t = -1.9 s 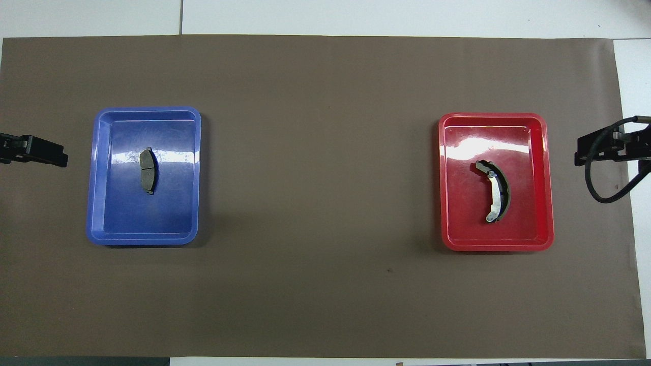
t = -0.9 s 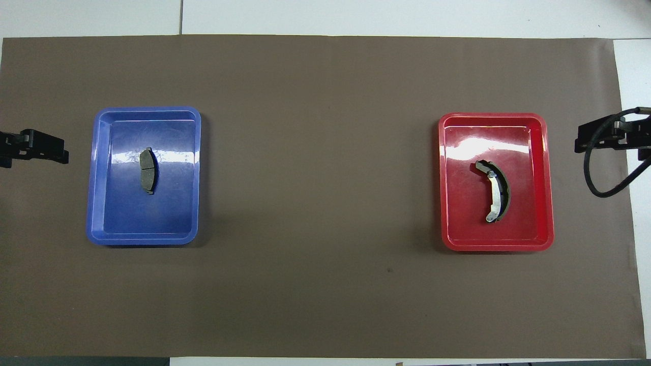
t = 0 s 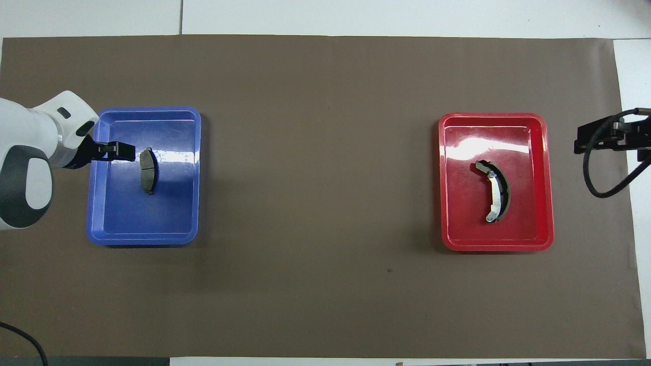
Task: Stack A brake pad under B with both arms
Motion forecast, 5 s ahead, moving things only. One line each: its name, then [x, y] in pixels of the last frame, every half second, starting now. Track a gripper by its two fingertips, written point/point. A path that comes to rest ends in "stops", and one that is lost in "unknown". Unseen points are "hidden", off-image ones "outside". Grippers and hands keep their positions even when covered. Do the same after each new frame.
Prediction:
small dark grey brake pad: [148, 171] [148, 171] [148, 171] [148, 169] [165, 166] [247, 183] [295, 190] [305, 191] stops
robot's left gripper: [125, 153]/[84, 155] [152, 162]/[117, 163] [155, 168]/[133, 168] [149, 166]/[134, 166] [172, 162]/[156, 161] [259, 177]/[242, 176] [308, 185]/[293, 185] [316, 185]/[292, 184] [285, 164]/[246, 166] [185, 156]/[143, 156] [105, 153]/[56, 153]
robot's right gripper: [641, 153]/[581, 146] [640, 154]/[580, 147] [640, 154]/[580, 147] [639, 154]/[579, 148] [639, 155]/[579, 148] [594, 164]/[543, 159] [538, 182]/[498, 183] [523, 187]/[486, 188] [515, 189]/[480, 189] [512, 189]/[479, 189] [512, 189]/[487, 189]

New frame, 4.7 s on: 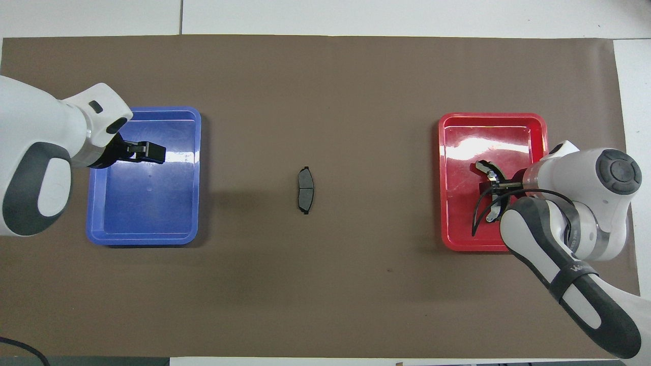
curved black and silver brake shoe: [494, 191] [494, 191] [494, 191] [487, 189] [447, 174] [374, 169] [326, 174] [315, 182] [313, 187] stops
robot's left gripper: [156, 155]/[112, 154] [88, 153]/[35, 152] [69, 166]/[16, 165] [72, 160]/[20, 159] [74, 155]/[21, 154] stops
robot's right gripper: [514, 189]/[483, 189] [510, 189]/[487, 189] [506, 191]/[485, 191] [503, 191]/[487, 192] [473, 171]/[455, 173] [378, 168]/[360, 168] [333, 174]/[317, 173] [325, 187]/[308, 188] stops

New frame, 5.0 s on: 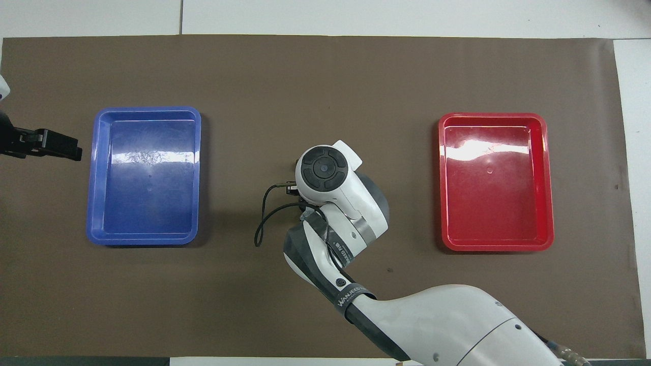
robot's right gripper: [325, 191]/[309, 191] [320, 192]/[304, 192] [321, 192]/[303, 192] [331, 191]/[295, 192] [413, 142]/[371, 138] [550, 125]/[498, 122] [616, 165]/[558, 161] [616, 172]/[557, 169] [631, 170]/[569, 170] [628, 171]/[566, 170] [633, 169]/[571, 168]

